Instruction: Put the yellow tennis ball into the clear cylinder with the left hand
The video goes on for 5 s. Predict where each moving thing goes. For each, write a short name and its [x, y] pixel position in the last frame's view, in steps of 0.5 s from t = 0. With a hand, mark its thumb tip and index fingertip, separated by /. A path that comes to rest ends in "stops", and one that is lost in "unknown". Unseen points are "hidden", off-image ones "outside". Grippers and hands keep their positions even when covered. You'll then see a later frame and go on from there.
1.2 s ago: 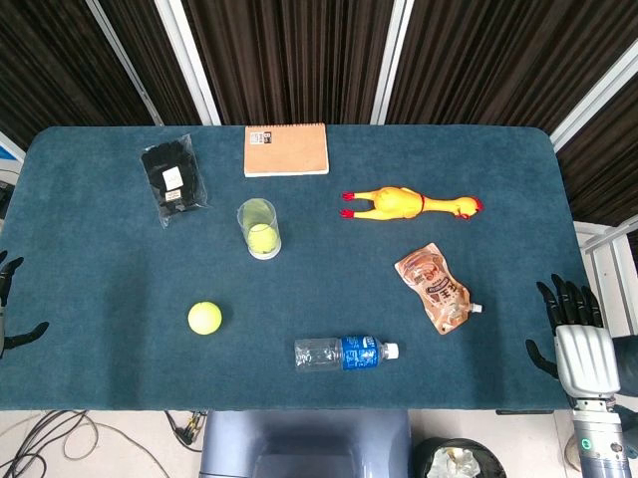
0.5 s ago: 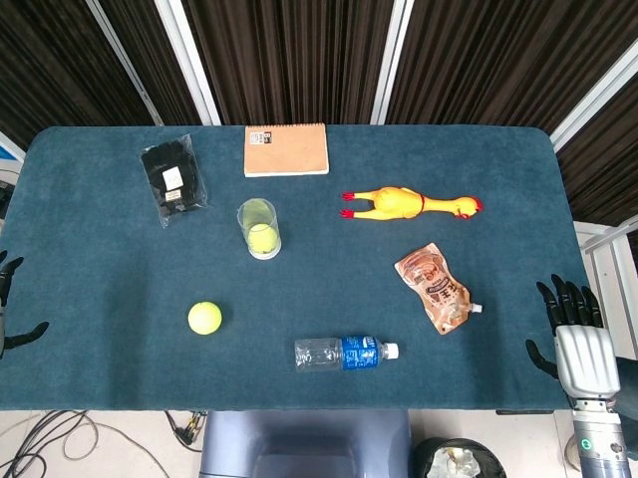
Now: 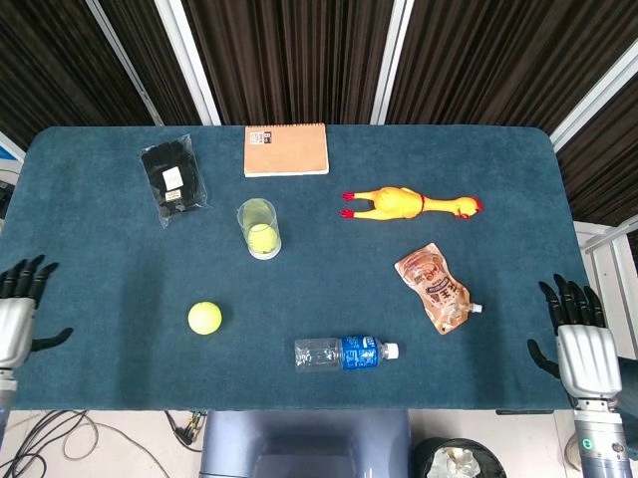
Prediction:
yellow tennis ball: [204, 318] [204, 318] [204, 318] [204, 319] [198, 309] [190, 291] [213, 232] [250, 215] [253, 218] [261, 224] [260, 226]
left robot hand: [72, 330]/[58, 264] [153, 337]/[169, 274] [192, 344]/[218, 289] [205, 342]/[228, 300] [204, 327]/[220, 293] [197, 308]/[209, 275] [222, 249]/[230, 214] [259, 232]/[269, 197] [254, 234]/[266, 194] [242, 240]/[257, 189] [189, 267]/[201, 210]
right robot hand: [529, 340]/[540, 282] [532, 340]/[544, 281] [535, 338]/[548, 281] [536, 338]/[549, 280] [536, 338]/[549, 280] [536, 338]/[549, 280] [531, 340]/[542, 282] [537, 338]/[550, 280] stops

